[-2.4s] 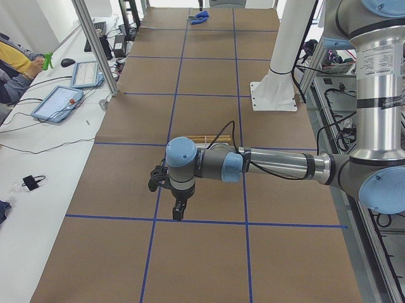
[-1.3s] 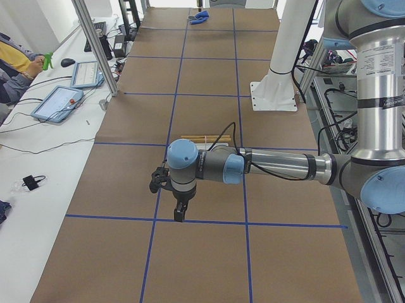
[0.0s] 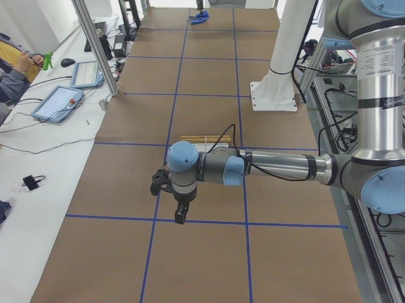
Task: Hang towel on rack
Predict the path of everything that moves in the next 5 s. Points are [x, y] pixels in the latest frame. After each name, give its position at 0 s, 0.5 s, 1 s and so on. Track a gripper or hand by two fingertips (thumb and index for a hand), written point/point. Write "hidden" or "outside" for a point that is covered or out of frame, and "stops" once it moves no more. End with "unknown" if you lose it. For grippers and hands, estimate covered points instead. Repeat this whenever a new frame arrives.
blue towel: [199, 18] [199, 18] [199, 18] [199, 18] [199, 18] [199, 18] [198, 18] [193, 21] [187, 23] [187, 32] [188, 44]
human hand on the left: [26, 54]/[31, 54] [21, 53]/[26, 52] [15, 51]/[20, 50] [11, 49]/[16, 49] [12, 50]/[18, 50] [13, 51]/[19, 51] [15, 52]/[21, 51] [19, 54]/[25, 53] [23, 56]/[30, 55] [19, 53]/[25, 51] [10, 49]/[15, 44]
robot's left gripper: [183, 220]/[189, 199] [183, 222]/[190, 200] [183, 222]/[190, 200] [183, 222]/[190, 200] [183, 222]/[190, 201] [183, 222]/[189, 200] [182, 221]/[188, 199] [182, 218]/[188, 196] [178, 199]/[181, 177] [167, 163]/[167, 143] [167, 125]/[163, 108]
robot's right gripper: [203, 15]/[200, 11] [199, 13]/[196, 9] [198, 15]/[195, 11] [198, 17]/[196, 14] [199, 19]/[197, 16] [200, 19]/[198, 17] [197, 18]/[197, 18] [184, 7]/[184, 7] [182, 3]/[182, 3] [185, 16]/[185, 16] [187, 24]/[187, 24]

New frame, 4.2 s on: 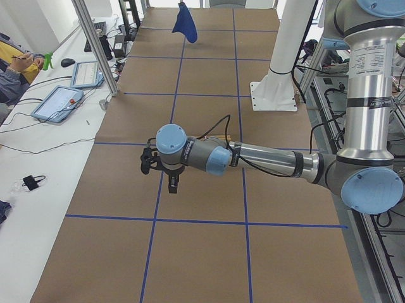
blue towel: [185, 24] [187, 36] [189, 45] [189, 46] [189, 46] [187, 47] [184, 48] stops
human hand on the left: [25, 56]/[32, 56] [16, 52]/[22, 49] [10, 49]/[15, 45] [10, 50]/[16, 49] [10, 51]/[18, 52] [15, 53]/[23, 56] [22, 56]/[29, 58] [29, 58]/[36, 61] stops
human hand on the right: [40, 59]/[42, 65] [40, 60]/[42, 65] [38, 59]/[40, 65] [32, 55]/[35, 61] [26, 51]/[29, 57] [27, 51]/[31, 58] [32, 53]/[35, 60] [37, 55]/[40, 61] stops
robot's left gripper: [174, 188]/[176, 167] [166, 150]/[164, 131] [169, 115]/[164, 98] [173, 100]/[173, 83] [183, 85]/[183, 68] [192, 75]/[183, 61] [194, 71]/[181, 60] [195, 68]/[180, 61] stops
robot's right gripper: [183, 7]/[183, 6] [186, 19]/[186, 19] [187, 25]/[187, 25] [188, 26]/[188, 26] [187, 26]/[187, 26] [181, 28]/[181, 28] [178, 29]/[178, 29] [178, 29]/[178, 29] [178, 28]/[178, 28] [178, 26]/[178, 26] [179, 25]/[179, 25]

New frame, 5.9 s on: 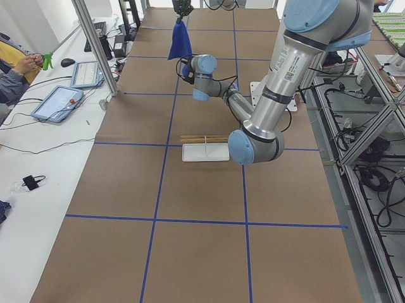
blue towel: [182, 47] [186, 64] [190, 82] [194, 99] [198, 115] [201, 132] [201, 139] [200, 143] stops
robot's left gripper: [189, 64]/[188, 64] [189, 63]/[188, 63] [189, 66]/[189, 66] [195, 88]/[195, 88] [201, 115]/[201, 114] [198, 132]/[198, 132] [195, 143]/[195, 143] [193, 149]/[193, 146] [192, 166]/[191, 149] [181, 180]/[180, 160] [158, 191]/[160, 168]
robot's right gripper: [179, 25]/[179, 25] [177, 22]/[183, 24] [177, 16]/[188, 20] [180, 16]/[190, 20] [180, 16]/[190, 19] [180, 15]/[189, 18] [179, 16]/[189, 19] [179, 16]/[189, 19] [179, 15]/[189, 18] [179, 14]/[188, 16] [184, 9]/[191, 9]

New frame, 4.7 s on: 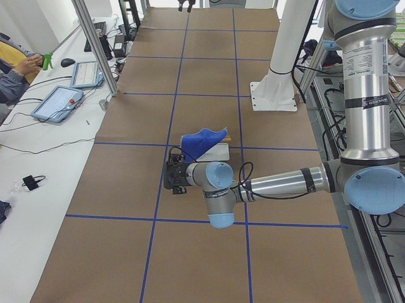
robot's left gripper: [169, 184]/[169, 163] [155, 197]/[159, 174] [155, 212]/[162, 189] [158, 220]/[164, 197] [165, 222]/[172, 199] [178, 215]/[183, 192] [177, 211]/[182, 189] [176, 209]/[182, 186] [175, 208]/[181, 186] [175, 209]/[181, 187] [173, 205]/[180, 183]
robot's right gripper: [181, 12]/[189, 13] [188, 6]/[193, 5] [198, 3]/outside [203, 4]/outside [205, 6]/[204, 2] [206, 11]/[205, 6] [203, 9]/[202, 4] [202, 8]/[200, 4] [199, 7]/[197, 3] [198, 6]/[196, 2] [200, 3]/outside

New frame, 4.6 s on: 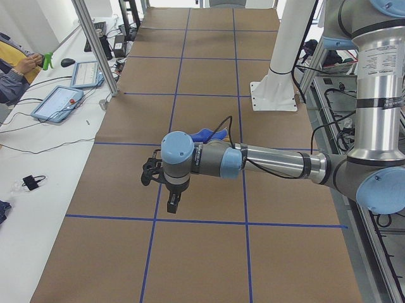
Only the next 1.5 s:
robot's left gripper: [174, 208]/[180, 186] [173, 205]/[180, 183] [170, 202]/[177, 180] [169, 201]/[176, 179]

